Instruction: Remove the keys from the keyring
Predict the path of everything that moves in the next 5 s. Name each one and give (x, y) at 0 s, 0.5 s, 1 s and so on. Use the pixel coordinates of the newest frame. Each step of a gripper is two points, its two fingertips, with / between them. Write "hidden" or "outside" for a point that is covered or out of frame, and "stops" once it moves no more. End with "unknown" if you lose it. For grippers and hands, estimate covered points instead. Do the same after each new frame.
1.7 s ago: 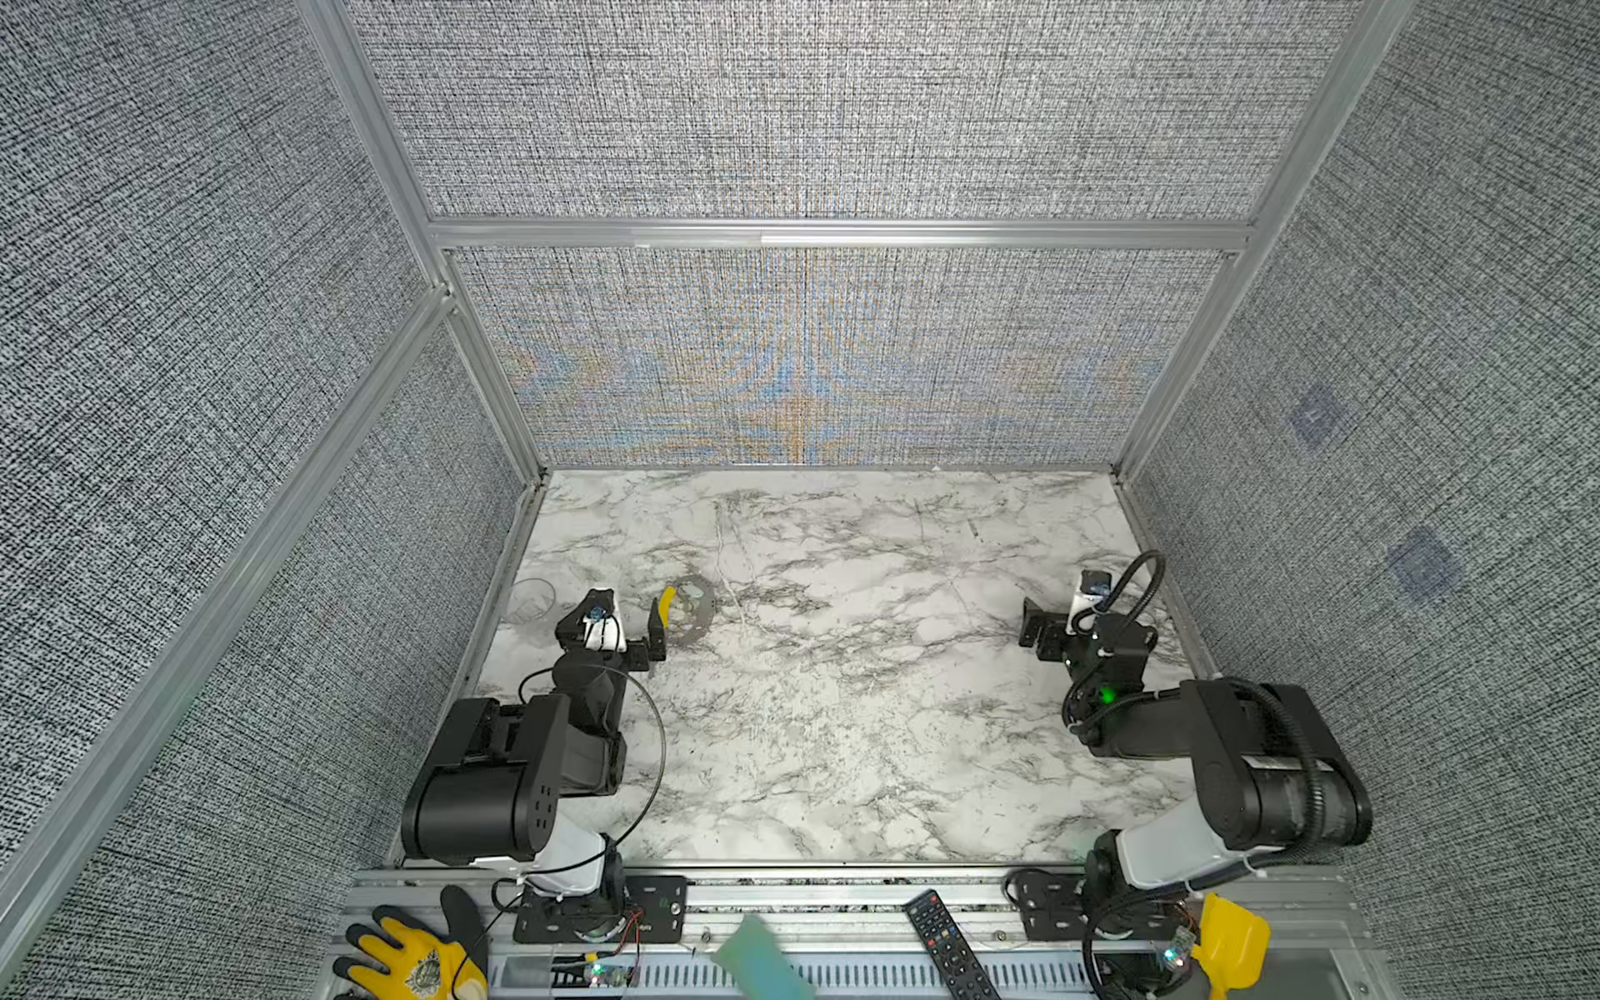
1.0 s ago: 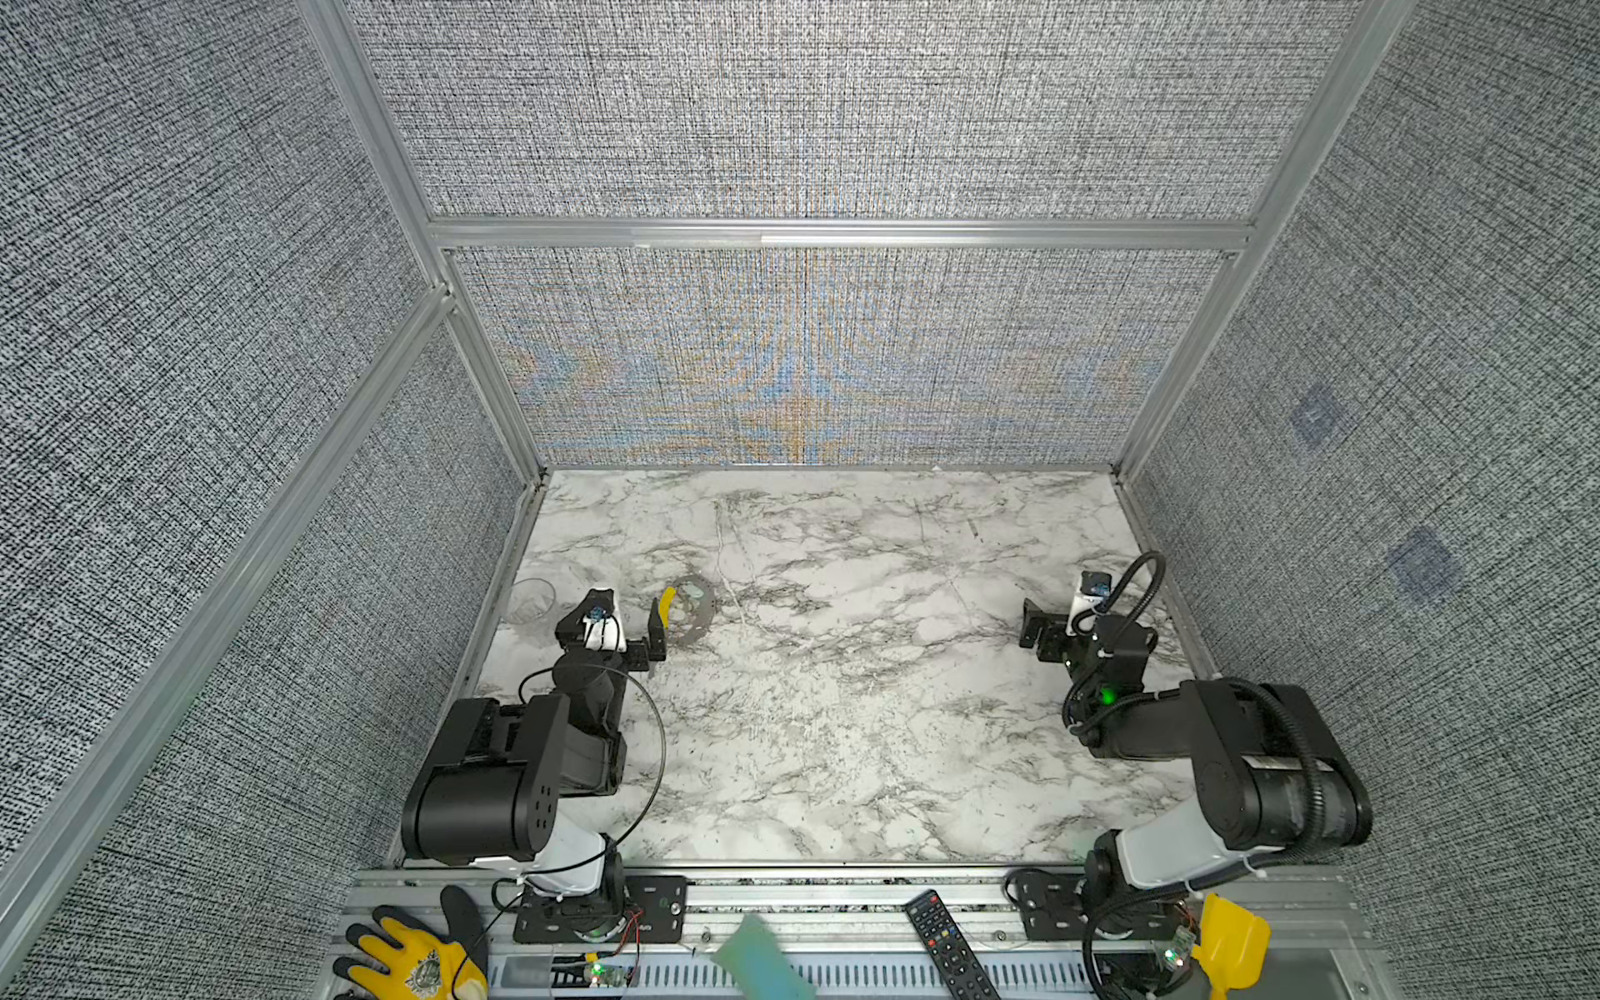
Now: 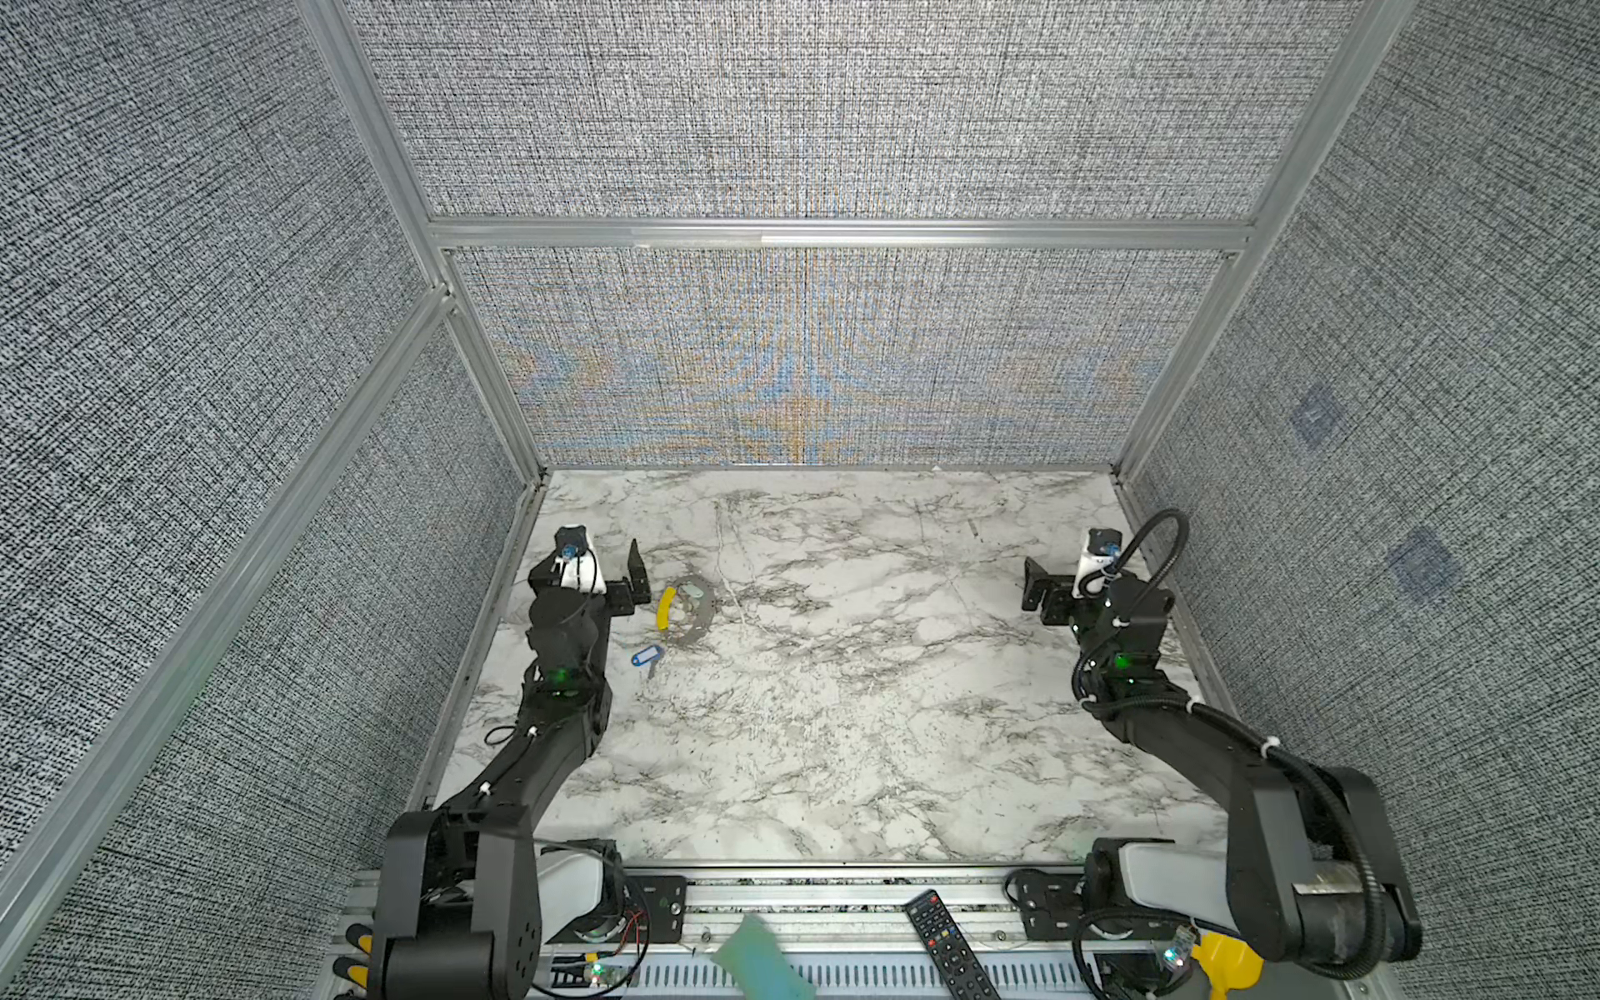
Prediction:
metal keyring with yellow sleeve: (685, 607) (682, 612) (680, 615) (683, 618) (714, 625) (786, 646) (812, 660) stops
key with blue tag: (648, 657) (648, 657) (648, 657) (648, 657) (657, 650) hidden (776, 652) stops
robot's left gripper: (565, 548)/(633, 544) (655, 570)/(708, 569) (687, 598)/(737, 595) (697, 607)/(746, 604) (736, 612)/(784, 615) (813, 644)/(858, 657) (801, 600)/(854, 610) (673, 587)/(724, 575) (658, 594)/(705, 579) stops
robot's right gripper: (1028, 560)/(1091, 561) (924, 568)/(973, 555) (880, 592)/(925, 577) (878, 597)/(923, 583) (889, 604)/(936, 589) (916, 609)/(966, 591) (935, 597)/(970, 584) (810, 635)/(823, 624) (779, 661)/(789, 650) stops

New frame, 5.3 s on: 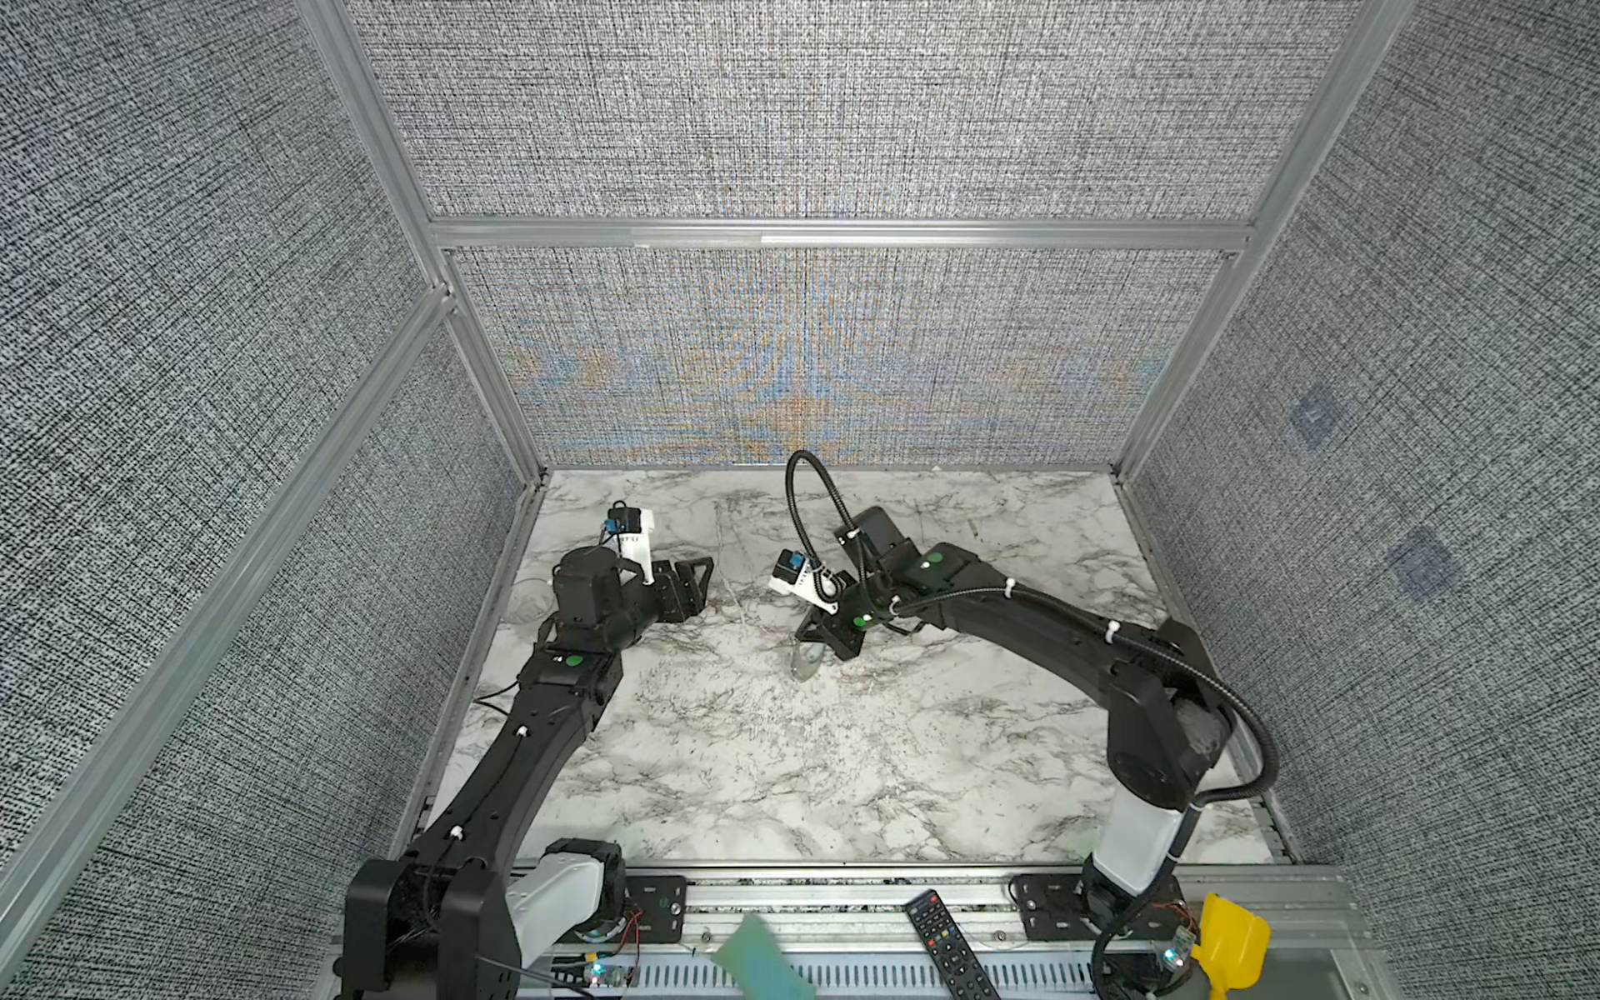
metal keyring with yellow sleeve: (810, 652) (820, 652) (810, 665) (812, 667) (815, 672) (822, 675) (818, 677) (822, 677) (834, 675) stops
key with blue tag: hidden (810, 667) (805, 675) (810, 677) (810, 675) (819, 687) (816, 692) (817, 694) (834, 682) stops
robot's left gripper: (671, 564)/(711, 562) (727, 572)/(753, 594) (769, 607)/(779, 627) (797, 634)/(805, 656) (803, 638)/(809, 654) (815, 645)/(817, 654) (818, 644)/(820, 651) (824, 651)/(824, 651) (835, 649)/(835, 650) stops
robot's right gripper: (800, 635)/(800, 634) (824, 625)/(825, 624) (821, 631)/(821, 629) (818, 639)/(818, 638) (820, 644)/(820, 643) (822, 648)/(822, 647) (825, 649)/(825, 647) (831, 653)/(830, 642) (854, 659)/(854, 645) stops

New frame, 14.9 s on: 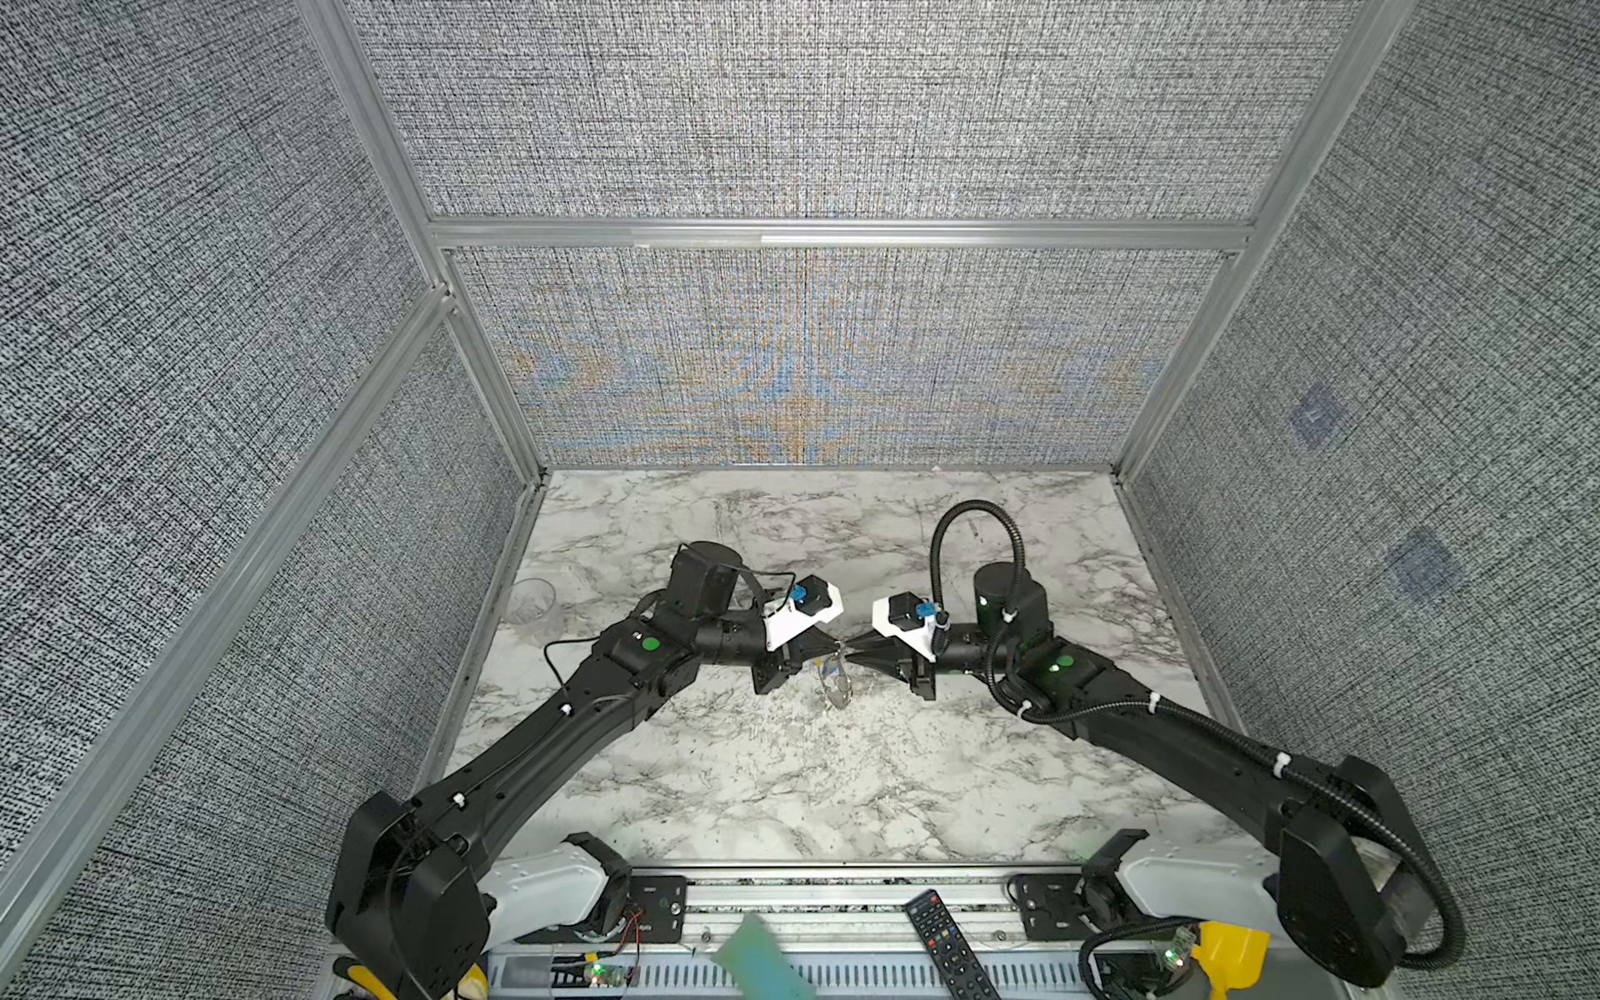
robot's left gripper: (837, 645)/(837, 646) (838, 653)/(838, 654) (838, 652)/(840, 661) (808, 647)/(820, 674) (828, 655)/(838, 681) (840, 665)/(843, 673) (842, 665)/(842, 667) (840, 664)/(840, 666) (837, 660)/(838, 662) (836, 645)/(837, 647) (843, 627)/(844, 630)

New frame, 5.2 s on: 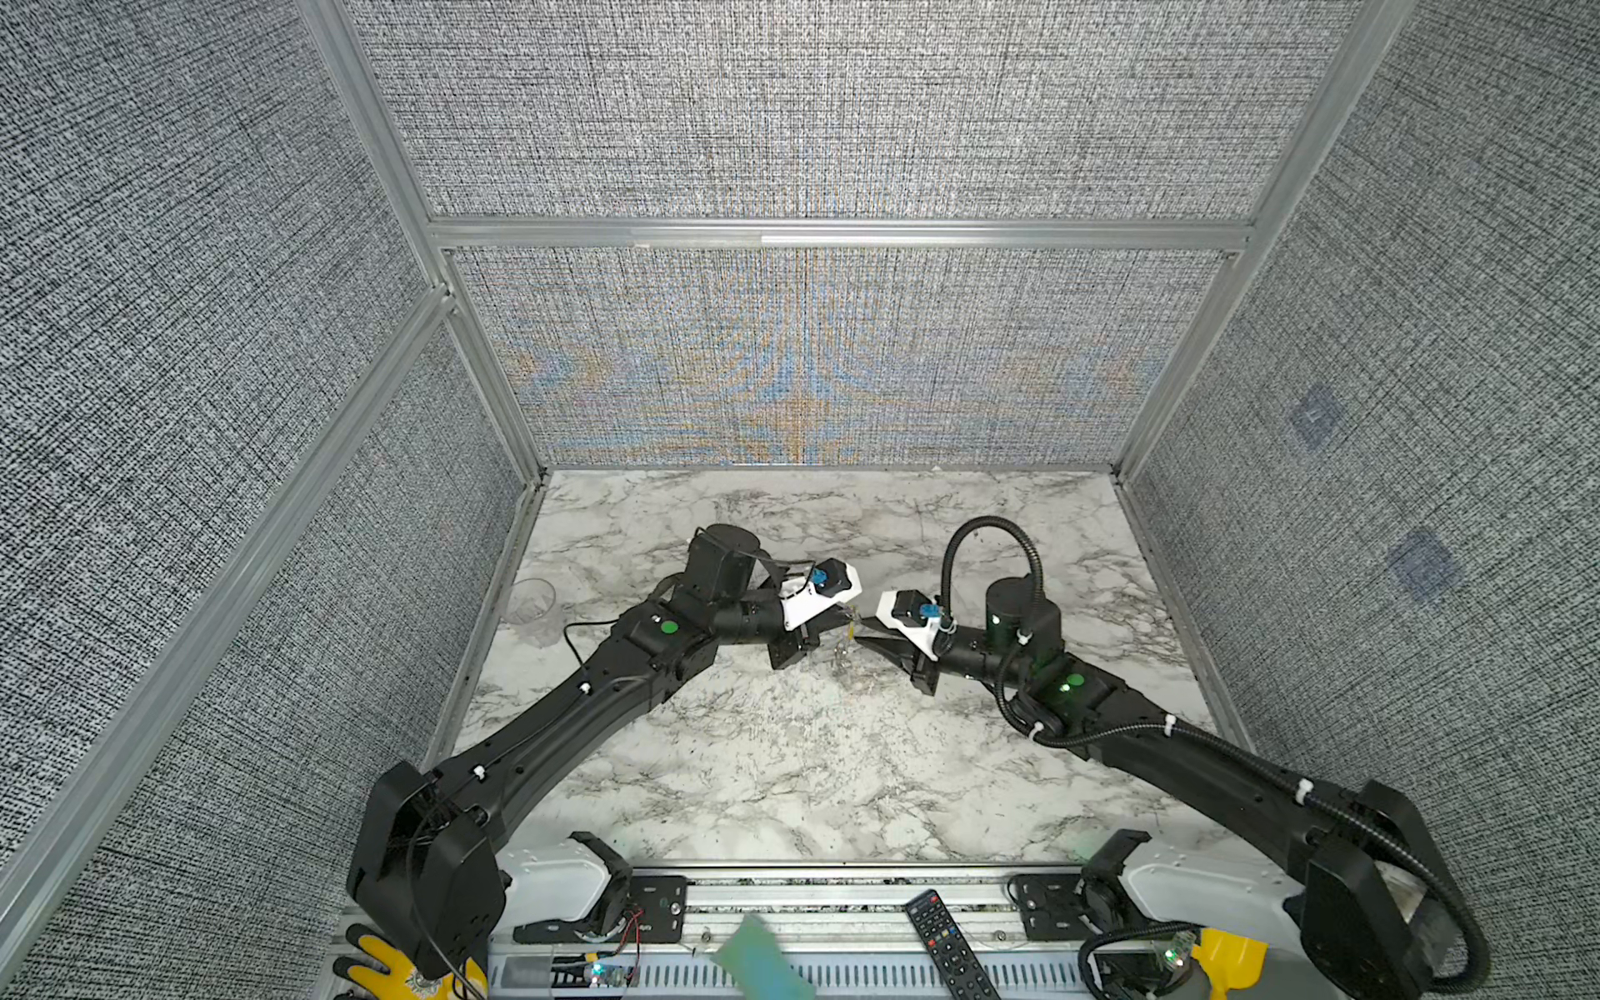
metal keyring with yellow sleeve: (845, 642) (855, 629) (855, 637) (862, 637) (862, 639) (854, 635) (862, 639) (873, 646) (869, 659) stops
robot's right gripper: (857, 636)/(862, 620) (877, 620)/(887, 596) (868, 625)/(878, 597) (864, 647)/(869, 621) (884, 618)/(892, 595) (877, 615)/(886, 592) (880, 639)/(888, 607) (874, 653)/(878, 621) (889, 663)/(892, 631) (884, 629)/(890, 604) (873, 633)/(877, 609)

